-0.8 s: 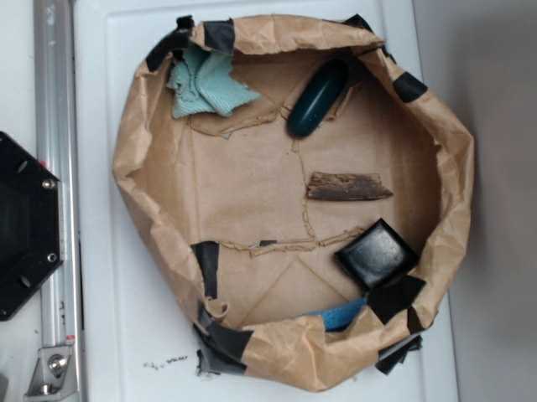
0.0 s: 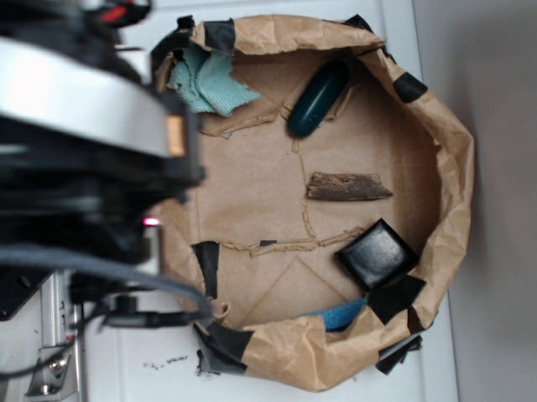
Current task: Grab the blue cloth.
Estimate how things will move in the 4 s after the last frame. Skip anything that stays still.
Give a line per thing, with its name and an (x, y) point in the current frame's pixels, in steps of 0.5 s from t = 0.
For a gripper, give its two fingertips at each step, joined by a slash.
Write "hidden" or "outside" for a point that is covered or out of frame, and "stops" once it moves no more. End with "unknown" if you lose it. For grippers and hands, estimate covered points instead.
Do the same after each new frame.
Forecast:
robot's right gripper: (137, 114)/(143, 242) (277, 91)/(259, 189) (273, 111)/(242, 191) (256, 69)/(222, 141) (236, 71)/(199, 137) (241, 76)/(208, 132) (233, 83)/(213, 120) (211, 59)/(200, 84) (263, 96)/(252, 120)

